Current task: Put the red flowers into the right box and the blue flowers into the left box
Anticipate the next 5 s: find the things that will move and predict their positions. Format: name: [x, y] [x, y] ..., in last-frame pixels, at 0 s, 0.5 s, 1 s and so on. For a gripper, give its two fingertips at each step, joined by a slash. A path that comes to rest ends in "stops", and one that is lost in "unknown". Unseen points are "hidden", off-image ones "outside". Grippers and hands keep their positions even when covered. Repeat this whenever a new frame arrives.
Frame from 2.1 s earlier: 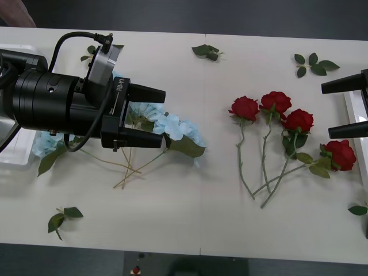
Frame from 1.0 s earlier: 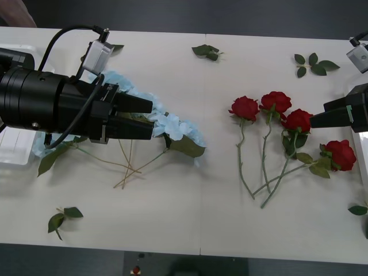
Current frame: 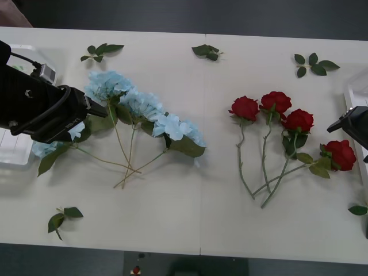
blue hydrangea: [77, 148] [77, 148] [77, 148] [77, 148] [77, 148] [76, 149] [73, 151] [68, 146] [48, 112] [1, 89] [1, 103]
red rose: [313, 164] [313, 164] [313, 164] [313, 164] [313, 165] [321, 164] [339, 154] hidden hidden hidden hidden
red rose: [292, 150] [292, 150] [292, 150] [292, 152] [294, 155] stops
robot's left gripper: [103, 115]/[72, 136] [87, 123]/[61, 149] [93, 130]/[67, 153] [100, 148]/[73, 168] [99, 150]/[74, 172] [94, 153]/[73, 171] [84, 162]/[82, 163] [77, 154]/[76, 154] [50, 116]/[49, 116] outside outside
robot's right gripper: [333, 130]/[365, 157] [323, 140]/[350, 167] [309, 150]/[333, 177] [296, 155]/[318, 181] [296, 163]/[309, 177] [303, 169]/[303, 169] [334, 155]/[335, 156] outside outside outside outside

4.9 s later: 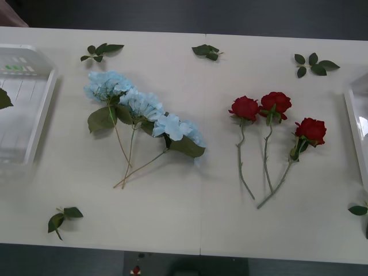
blue hydrangea: [1, 101] [2, 112] [2, 123] [3, 132] [3, 132] [3, 132] [3, 132] [3, 132] [3, 132] [3, 132] hidden
blue hydrangea: [110, 110] [110, 110] [110, 110] [110, 110] [110, 110] [110, 110] [110, 110] [114, 109] [114, 109] [109, 107] [106, 95]
red rose: [296, 156] [296, 156] [296, 156] [296, 156] [296, 156] [296, 156] [296, 156] [298, 157] [306, 158] [335, 137] hidden
robot's left gripper: outside outside outside [2, 103]/outside [67, 106]/[34, 114] [100, 101]/[69, 108] [119, 103]/[90, 108] [126, 115]/[97, 118] [123, 117]/[99, 119] [110, 117]/[109, 117] [106, 103]/[106, 103]
robot's right gripper: outside outside [346, 127]/outside [304, 147]/[335, 158] [284, 154]/[313, 163] [280, 156]/[309, 165] [281, 156]/[308, 165] [290, 163]/[299, 166] [303, 163]/[304, 163] [343, 137]/[343, 137] outside

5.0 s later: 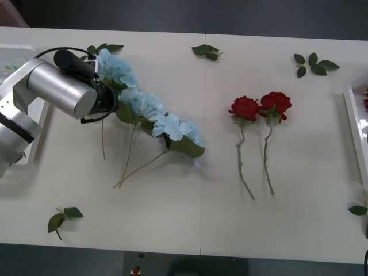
blue hydrangea: [106, 95] [47, 60] [1, 50] hidden hidden hidden [2, 94] stops
red rose: [273, 134] [273, 134] [273, 134] [273, 134] [273, 134] [273, 134] [273, 134] [273, 134] [273, 134] [275, 133] [288, 127]
robot's left gripper: [106, 103]/[106, 103] [43, 72]/[43, 72] outside outside outside outside [14, 66]/outside [73, 75]/[42, 80] [120, 84]/[91, 88] [130, 119]/[101, 118] [141, 128]/[112, 126]
robot's right gripper: outside outside outside outside [356, 108]/outside [311, 122]/[345, 122] [276, 134]/[309, 130] [253, 134]/[284, 134] [257, 135]/[286, 135] [266, 136]/[279, 137] [275, 137]/[275, 137]

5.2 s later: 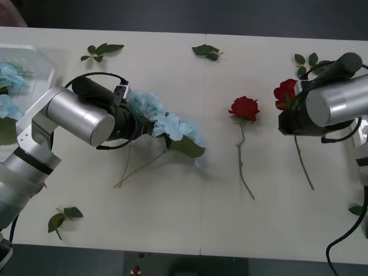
blue hydrangea: [136, 126] [136, 126] [134, 126] [132, 123] [101, 107] [64, 88] [28, 90] [1, 103] hidden hidden hidden
red rose: [294, 125] [367, 101] hidden hidden hidden hidden hidden hidden hidden hidden hidden
robot's left gripper: [144, 129]/[116, 125] [145, 132]/[118, 127] [137, 133]/[122, 131] [129, 130]/[129, 130] [117, 108]/[117, 108] [71, 92]/[71, 92] outside outside outside outside outside
robot's right gripper: [291, 128]/[292, 128] outside outside outside outside outside [349, 99]/outside [293, 111]/[327, 117] [258, 122]/[290, 128] [243, 128]/[274, 133] [237, 135]/[266, 139]

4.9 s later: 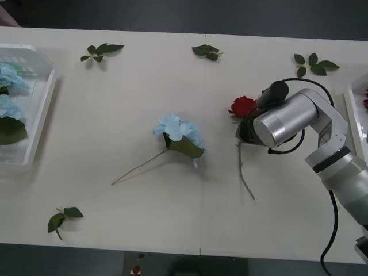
blue hydrangea: [168, 145] [168, 145] [168, 145] [168, 145] [168, 145] [168, 145] [168, 145] [168, 145] [142, 130] [100, 103] [57, 77]
red rose: [244, 137] [244, 137] [244, 137] [250, 138] [265, 127] [309, 109] hidden hidden hidden hidden hidden
robot's left gripper: outside outside [47, 126]/[16, 117] [111, 130]/[85, 117] [143, 150]/[121, 131] [160, 158]/[140, 137] [167, 161]/[148, 139] [168, 170]/[151, 147] [160, 164]/[152, 155] [156, 157]/[156, 157] [88, 106]/[88, 106]
robot's right gripper: [238, 135]/[267, 139] [235, 138]/[264, 142] [239, 140]/[258, 142] [248, 140]/[248, 140] [260, 132]/[260, 132] [304, 112]/[304, 112] outside outside outside outside outside

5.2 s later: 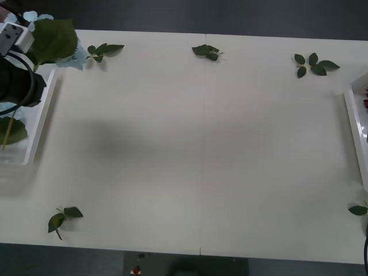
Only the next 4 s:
blue hydrangea: [40, 67] [15, 67] [2, 72] [7, 84] [11, 95] [14, 102] stops
robot's left gripper: [37, 89]/[36, 89] outside outside [6, 122]/outside [4, 107]/outside [38, 83]/[5, 78] [94, 104]/[71, 91] [133, 132]/[119, 107] [154, 132]/[143, 97]
robot's right gripper: outside outside outside outside outside [342, 102]/[359, 70] [323, 110]/[330, 77] [323, 124]/[322, 90] [328, 126]/[326, 93]

